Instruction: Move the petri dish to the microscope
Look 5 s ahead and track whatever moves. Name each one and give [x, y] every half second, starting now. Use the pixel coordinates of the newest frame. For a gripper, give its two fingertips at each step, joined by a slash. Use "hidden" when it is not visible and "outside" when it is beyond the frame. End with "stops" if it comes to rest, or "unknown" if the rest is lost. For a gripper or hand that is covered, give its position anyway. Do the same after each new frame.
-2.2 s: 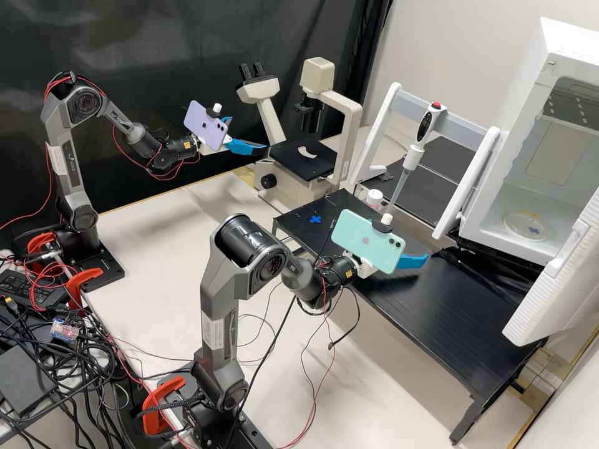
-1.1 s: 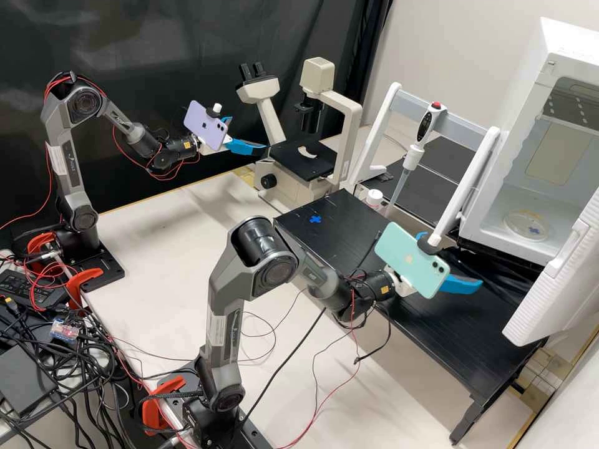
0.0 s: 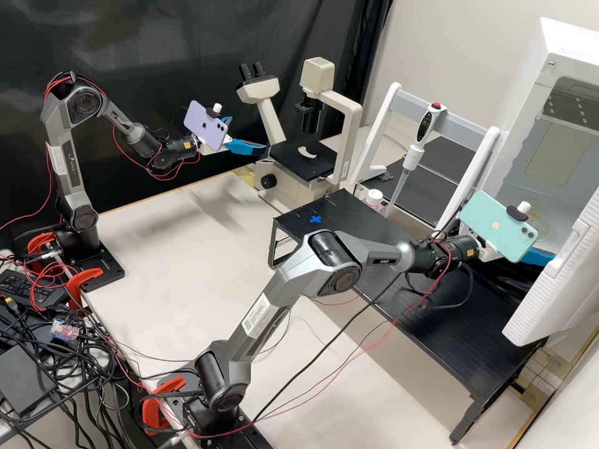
clear petri dish: [526, 225] [526, 225] hidden hidden hidden hidden hidden hidden hidden [480, 238] [404, 202]
robot's right gripper: [555, 257]/[509, 213] [556, 238]/[504, 204] [551, 237]/[518, 213] [553, 240]/[521, 216] [554, 245]/[523, 220] [553, 246]/[522, 220] [556, 244]/[523, 217] [549, 240]/[515, 215] [544, 255]/[509, 227] [511, 253]/[476, 223] [426, 204]/[387, 185]

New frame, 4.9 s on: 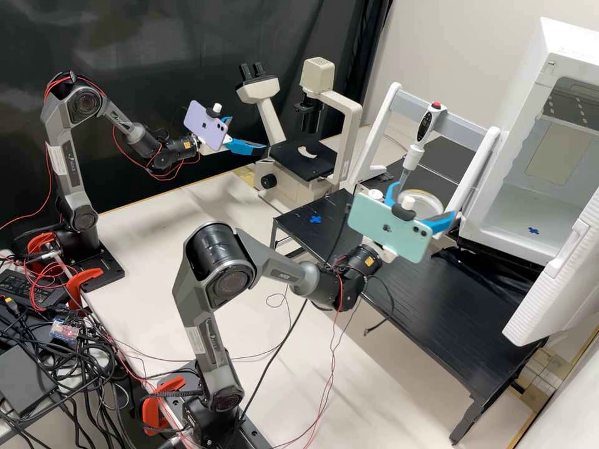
clear petri dish: [418, 207] [345, 181] [300, 155] hidden hidden hidden hidden hidden hidden [309, 152] [309, 152]
robot's right gripper: [444, 213]/[406, 191] [371, 180]/[333, 170] [324, 148]/[286, 146] [309, 158]/[275, 156] [318, 159]/[285, 154] [312, 157]/[281, 152] [321, 159]/[291, 152] [325, 161]/[296, 155] [333, 168]/[288, 158] [340, 170]/[292, 157] [339, 168]/[288, 155]

